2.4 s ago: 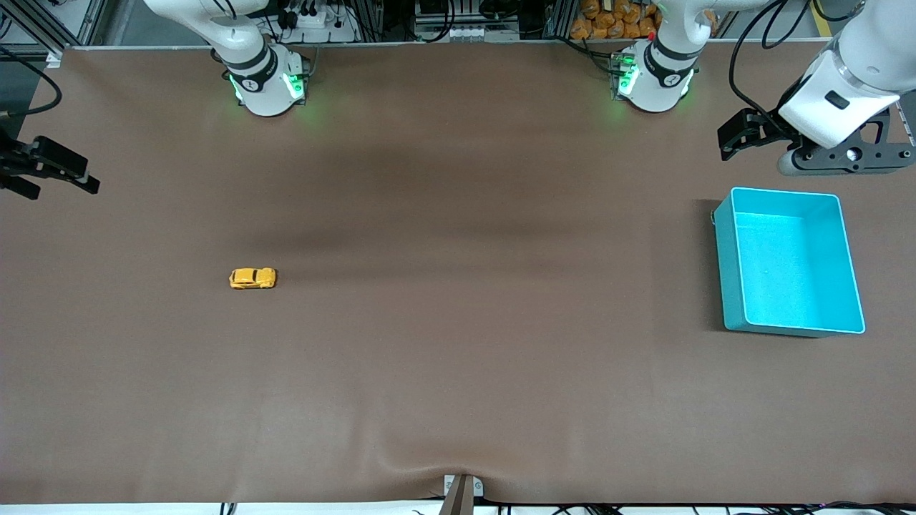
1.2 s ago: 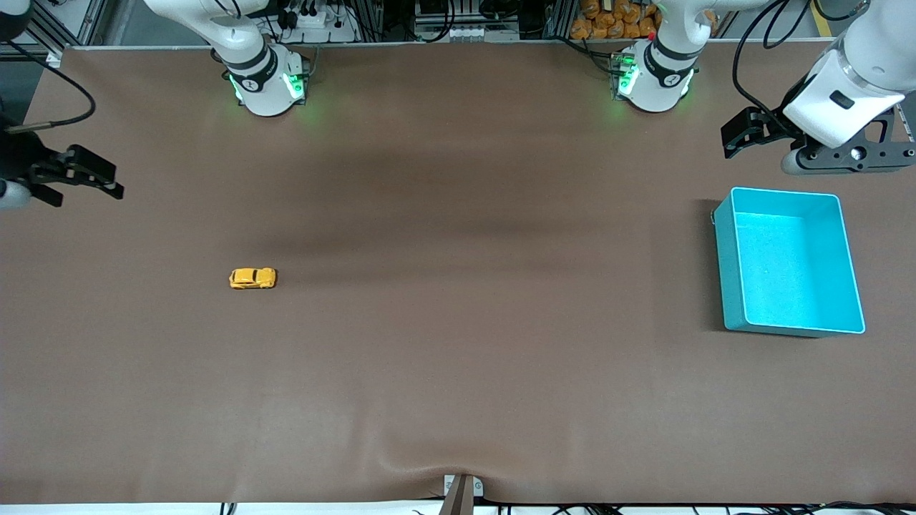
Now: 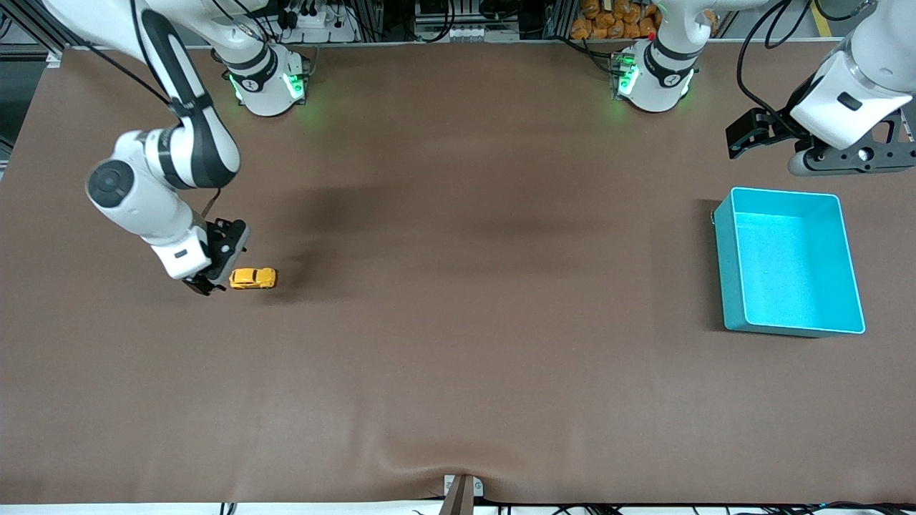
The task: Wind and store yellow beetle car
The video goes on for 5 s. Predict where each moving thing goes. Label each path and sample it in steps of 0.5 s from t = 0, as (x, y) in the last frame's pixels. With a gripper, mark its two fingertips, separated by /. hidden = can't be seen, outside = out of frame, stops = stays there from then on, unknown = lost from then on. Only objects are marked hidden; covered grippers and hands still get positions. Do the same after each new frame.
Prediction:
yellow beetle toy car: (252, 278) (252, 278) (252, 278) (252, 278) (251, 279) (248, 279) (235, 280) (219, 282) (205, 282) (188, 282) (178, 283)
robot's right gripper: (221, 287)/(240, 251) (239, 291)/(250, 257) (245, 291)/(252, 262) (250, 286)/(254, 270) (250, 286)/(253, 270) (244, 287)/(247, 271) (232, 288)/(235, 272) (214, 288)/(218, 272) (202, 289)/(205, 273) (184, 290)/(187, 274) (171, 290)/(175, 274)

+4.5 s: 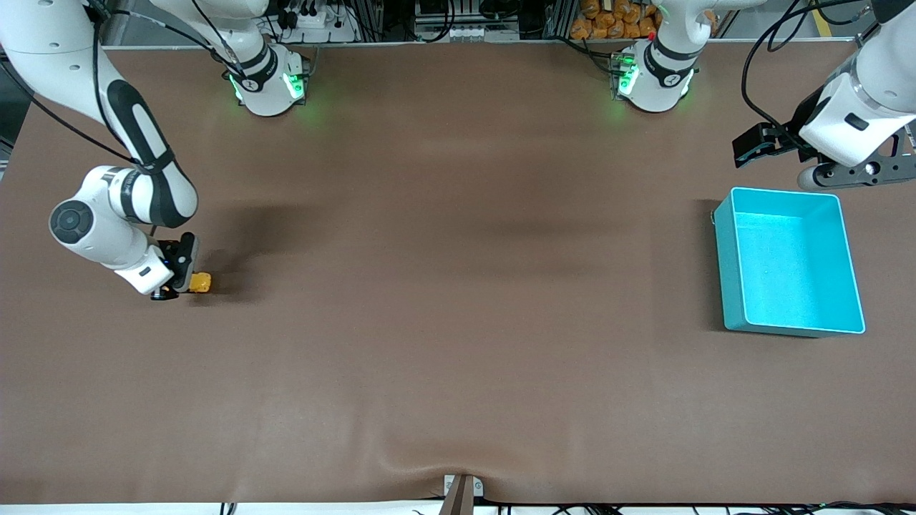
yellow beetle toy car: (189, 282) (178, 283) (174, 283) (196, 282) (316, 275) (540, 249) (616, 234) (690, 219) stops
robot's left gripper: (739, 162)/(797, 157) (739, 162)/(797, 157) (739, 162)/(797, 157) (739, 162)/(797, 157) (739, 162)/(797, 157) (736, 162)/(794, 157) (734, 163)/(792, 157) (722, 174)/(775, 166) (709, 207)/(754, 194) (687, 231)/(720, 207) (691, 238)/(712, 205)
robot's right gripper: (185, 290)/(189, 274) (171, 290)/(175, 274) (169, 291)/(173, 274) (149, 305)/(157, 271) (130, 305)/(141, 267) (128, 302)/(138, 264) (127, 301)/(138, 264) (126, 306)/(140, 269) (104, 311)/(133, 275) (91, 298)/(134, 271) (49, 263)/(102, 247)

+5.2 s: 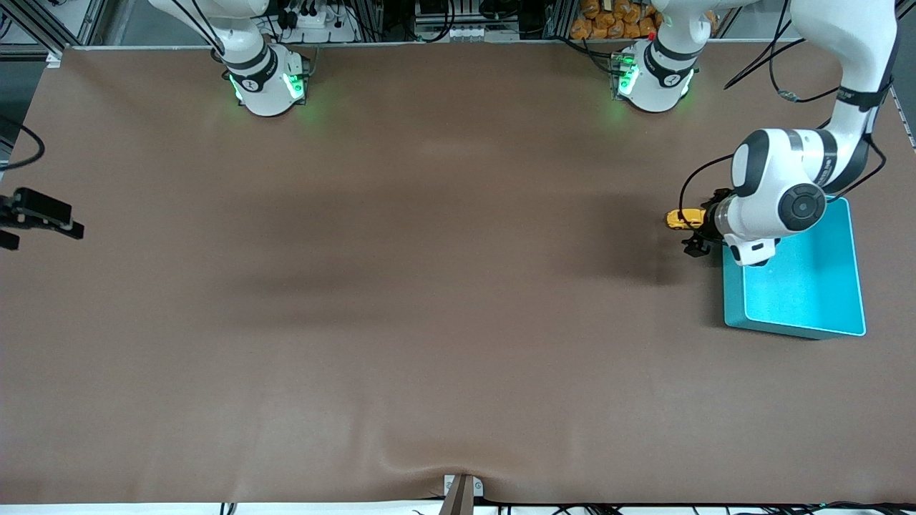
yellow beetle toy car: (690, 219) (690, 219) (690, 219) (690, 219) (690, 220) (691, 223) (718, 216) (776, 219) (790, 251) (783, 256) (777, 260)
robot's left gripper: (686, 242)/(703, 208) (689, 242)/(699, 208) (691, 238)/(698, 204) (689, 235)/(696, 202) (691, 229)/(694, 211) (694, 232)/(696, 215) (722, 227)/(728, 208) (778, 230)/(792, 216) (784, 255)/(803, 249) (776, 262)/(797, 259) (766, 264)/(786, 262)
robot's right gripper: (21, 243)/(80, 233) (21, 209)/(80, 206) (40, 202)/(98, 199) (57, 201)/(115, 197) (59, 200)/(117, 196) (65, 187)/(124, 181) (65, 184)/(125, 177) (84, 178)/(142, 177) (66, 170)/(125, 169) stops

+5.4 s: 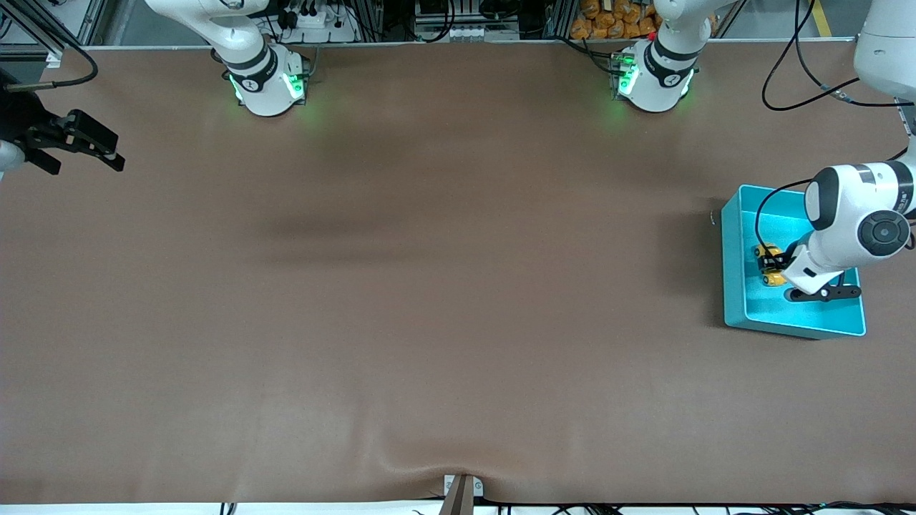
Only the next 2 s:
robot's left gripper: (765, 267)/(789, 265) (784, 273)/(827, 266) (819, 250)/(871, 237) (798, 209)/(861, 202) (744, 170)/(807, 171)

